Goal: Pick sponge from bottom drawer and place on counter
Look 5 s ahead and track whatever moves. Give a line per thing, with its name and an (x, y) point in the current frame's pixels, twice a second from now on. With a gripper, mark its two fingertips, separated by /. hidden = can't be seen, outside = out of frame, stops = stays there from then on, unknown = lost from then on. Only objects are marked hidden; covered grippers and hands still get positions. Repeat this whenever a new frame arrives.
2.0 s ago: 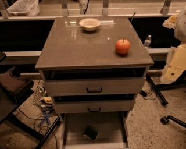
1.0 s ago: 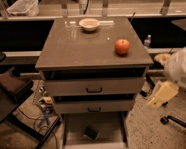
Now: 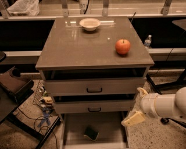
robot gripper: (122, 124)/(138, 88) (117, 120)/(135, 88) (116, 126)/(133, 94) (116, 135)/(130, 103) (119, 147)/(128, 114) (117, 148)/(122, 119) (115, 148)/(118, 122) (104, 146)/(110, 119) (94, 143)/(101, 116) (90, 144)/(98, 119) (86, 145)/(95, 121)

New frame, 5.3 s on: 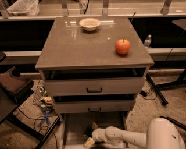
robot gripper: (84, 146)/(93, 122) (84, 144)/(91, 124) (84, 142)/(89, 126) (83, 142)/(89, 126) (83, 147)/(91, 123) (83, 146)/(91, 122) (85, 145)/(93, 121) (88, 144)/(95, 121) (87, 145)/(93, 124) (87, 145)/(92, 127) (86, 143)/(90, 130)

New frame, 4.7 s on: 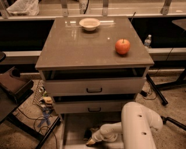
green and yellow sponge: (90, 136) (90, 137) (90, 137) (91, 137) (91, 134) (90, 130) (90, 126) (92, 120) (94, 115) (95, 111) (96, 104)
robot gripper: (86, 144)/(90, 129) (86, 142)/(90, 130) (86, 142)/(90, 131) (86, 142)/(89, 130) (86, 139)/(89, 127) (86, 135)/(88, 122) (87, 132)/(87, 119) (88, 127)/(89, 112) (89, 121)/(92, 107) (90, 118)/(93, 103) (90, 111)/(94, 96)

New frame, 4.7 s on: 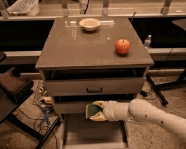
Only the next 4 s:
green and yellow sponge: (95, 111) (96, 101) (99, 86) (98, 64) (91, 44) (74, 32) (68, 29) (67, 28) (66, 28)
robot gripper: (90, 118)/(93, 103) (91, 107)/(95, 92) (93, 93)/(99, 77) (91, 70)/(97, 54) (84, 51)/(89, 35) (68, 40)/(70, 24) (62, 36)/(63, 20) (61, 36)/(62, 20) (60, 35)/(61, 20)

